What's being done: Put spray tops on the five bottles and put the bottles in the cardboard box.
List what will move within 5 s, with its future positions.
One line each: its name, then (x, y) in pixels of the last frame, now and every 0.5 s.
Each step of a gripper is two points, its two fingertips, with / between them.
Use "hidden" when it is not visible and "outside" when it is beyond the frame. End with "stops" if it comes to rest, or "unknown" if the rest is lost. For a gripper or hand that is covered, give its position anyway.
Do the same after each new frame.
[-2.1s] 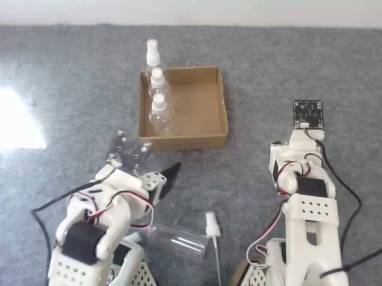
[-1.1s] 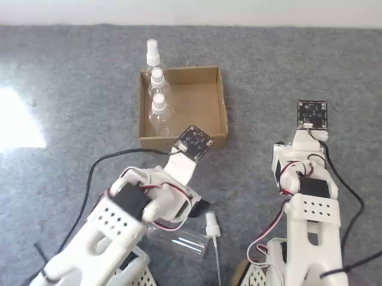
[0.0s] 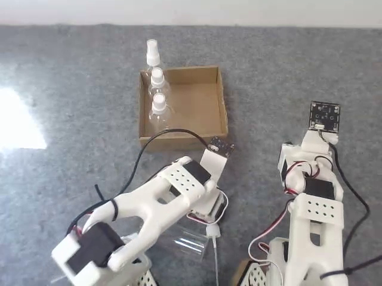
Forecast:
white spray top with tube: (214, 241) (213, 241) (199, 239) (193, 228) (193, 213) (192, 211) (192, 210) (189, 208) (187, 205) (185, 201) (183, 190)
clear plastic bottle: (175, 241) (175, 240) (163, 236) (156, 231) (151, 226) (147, 223) (147, 223) (145, 223) (143, 222) stops
left gripper: (191, 210)/(215, 223) (198, 220)/(221, 232) (200, 219)/(213, 227) (199, 207)/(208, 213) (196, 191)/(206, 196) (195, 189)/(205, 194) (195, 189)/(204, 193) (193, 186)/(203, 190) (192, 183)/(201, 188) (190, 179)/(199, 183) (186, 169)/(196, 173)

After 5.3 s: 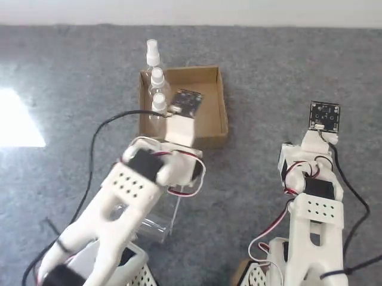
white spray top with tube: (182, 184) (179, 168) (182, 153) (185, 144) (181, 138) (168, 134) (154, 132) (141, 130) (129, 132) stops
clear plastic bottle: hidden hidden hidden hidden hidden hidden hidden (278, 147) (270, 147) (261, 150) (248, 157)
left gripper: (183, 163)/(193, 166) (177, 145)/(189, 148) (179, 129)/(192, 131) (179, 118)/(193, 121) (172, 115)/(187, 117) (154, 115)/(171, 116) (134, 116)/(153, 115) (117, 119)/(136, 115) (103, 124)/(123, 118) stops
right gripper: (288, 142)/(318, 144) (287, 142)/(318, 144) (287, 142)/(318, 144) (288, 141)/(318, 144) (287, 140)/(317, 142) (284, 137)/(314, 140) (276, 135)/(306, 136) (262, 135)/(293, 133) (253, 136)/(284, 133) (244, 141)/(274, 134) (231, 150)/(260, 139)

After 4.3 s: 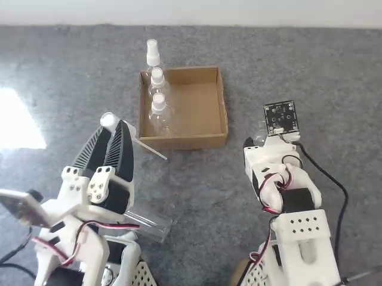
white spray top with tube: (128, 132) (129, 133) (130, 133) (125, 133) (121, 132) (125, 133) (133, 134) (135, 135) (141, 140) (146, 143) (151, 146)
clear plastic bottle: (266, 148) (253, 155) (241, 161) (232, 166) (223, 171) (209, 179) (201, 183) (197, 186) stops
left gripper: (101, 125)/(121, 119) (103, 125)/(123, 119) (105, 125)/(124, 119) (100, 125)/(118, 119) (95, 125)/(113, 118) (99, 126)/(117, 118) (108, 126)/(125, 119) (109, 127)/(127, 120) (115, 131)/(134, 125) (122, 131)/(140, 127) (127, 131)/(146, 128)
right gripper: (249, 137)/(279, 132) (236, 147)/(265, 137) (223, 156)/(252, 143) (212, 161)/(240, 144) (202, 167)/(226, 147) (188, 177)/(209, 155) (182, 182)/(201, 158) (177, 186)/(195, 161) stops

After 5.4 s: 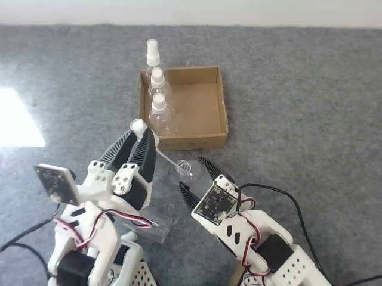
white spray top with tube: (153, 144) (167, 152) (172, 155) (177, 157) (183, 160) (187, 159) (189, 160) (192, 167) (193, 169) (195, 167) (197, 165)
clear plastic bottle: (199, 182) (199, 182) (200, 182) (200, 182) (200, 182) (202, 181) (203, 181) (204, 181) (204, 181) (205, 179) (207, 177)
left gripper: (131, 129)/(149, 127) (148, 133)/(165, 133) (154, 136)/(171, 137) (160, 139)/(176, 140) (167, 141)/(181, 144) (171, 141)/(186, 144) (174, 140)/(191, 145) (175, 141)/(199, 148) (163, 135)/(190, 141) (148, 131)/(176, 134) (136, 129)/(164, 130)
right gripper: (180, 182)/(198, 157) (180, 181)/(199, 157) (180, 181)/(199, 157) (180, 181)/(199, 157) (180, 181)/(199, 157) (183, 180)/(202, 156) (183, 179)/(202, 156) (183, 179)/(202, 155) (183, 179)/(203, 155) (185, 176)/(205, 154) (187, 173)/(208, 152)

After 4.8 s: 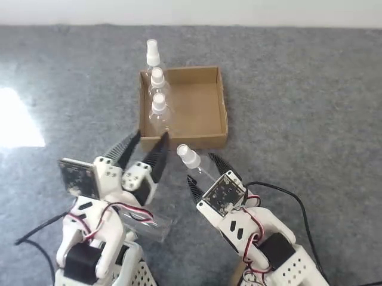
white spray top with tube: (196, 166) (197, 164) (191, 163) (184, 161) (189, 164) (202, 153) (218, 146) (232, 142) (235, 141) stops
clear plastic bottle: (207, 178) (207, 176) (202, 173) (195, 171) (192, 166) (205, 158) (222, 153) (236, 150) (239, 149) stops
left gripper: (140, 130)/(168, 131) (131, 127)/(159, 128) (133, 128)/(161, 129) (137, 130)/(165, 132) (156, 135)/(183, 141) (157, 136)/(184, 142) (133, 129)/(160, 130) (106, 124)/(133, 120) (97, 135)/(122, 131) (92, 142)/(116, 137) (93, 144)/(119, 139)
right gripper: (187, 174)/(208, 153) (186, 172)/(208, 150) (180, 171)/(201, 147) (172, 170)/(193, 145) (173, 170)/(193, 145) (188, 158)/(211, 137) (204, 149)/(229, 131) (216, 143)/(244, 127) (220, 141)/(248, 126) stops

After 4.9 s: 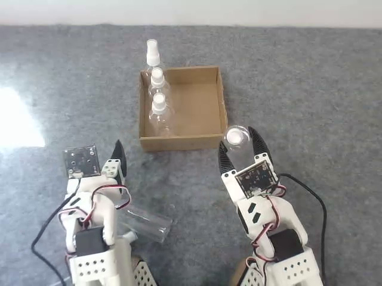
white spray top with tube: (236, 141) (239, 152) (264, 138) (271, 132) (263, 125) (239, 115) (221, 101) (209, 88) (203, 79) (198, 70) (201, 70)
clear plastic bottle: (239, 148) (243, 161) (266, 148) (273, 141) (267, 134) (245, 127) (226, 114) (213, 102) (207, 93) (201, 85) (203, 84)
right gripper: (221, 141)/(249, 126) (223, 151)/(250, 136) (247, 136)/(279, 124) (252, 129)/(287, 118) (245, 123)/(278, 110) (223, 118)/(253, 102) (206, 106)/(235, 92) (194, 95)/(223, 83) (190, 87)/(218, 77) (186, 80)/(213, 71) (188, 78)/(216, 70)

